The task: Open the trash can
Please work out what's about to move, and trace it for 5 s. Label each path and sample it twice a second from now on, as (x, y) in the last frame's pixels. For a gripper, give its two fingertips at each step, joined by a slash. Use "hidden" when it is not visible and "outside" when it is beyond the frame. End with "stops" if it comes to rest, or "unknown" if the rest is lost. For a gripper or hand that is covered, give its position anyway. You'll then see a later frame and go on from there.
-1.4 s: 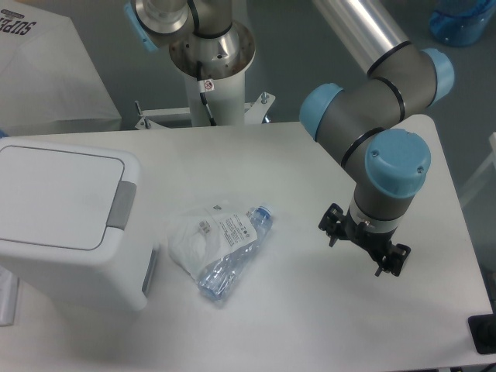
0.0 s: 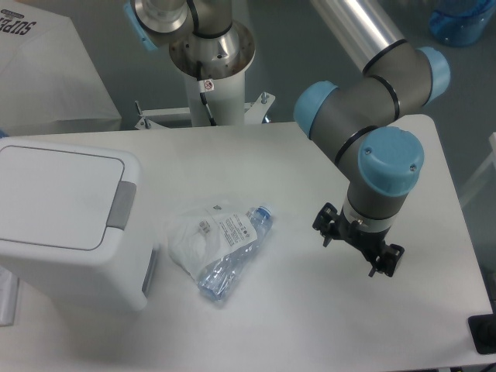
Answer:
white trash can lid: (57, 198) (57, 198) (57, 198) (57, 198) (57, 198) (57, 198) (57, 198) (57, 198) (53, 191) (5, 164) (5, 164)
gripper: (372, 271)/(330, 243) (354, 270)/(312, 243) (323, 264)/(277, 240) (282, 254)/(231, 233) (245, 240)/(192, 219) (203, 233)/(149, 210) (183, 234)/(129, 209) (180, 233)/(127, 208) (179, 235)/(126, 211) (179, 237)/(126, 212) (191, 236)/(137, 212)

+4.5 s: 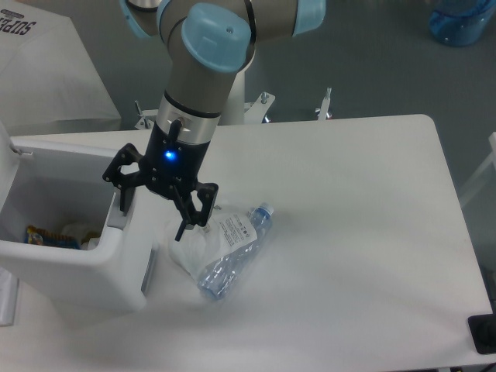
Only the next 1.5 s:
gripper: (179, 237)/(126, 212) (191, 236)/(137, 212) (249, 258)/(194, 240) (327, 282)/(273, 272)

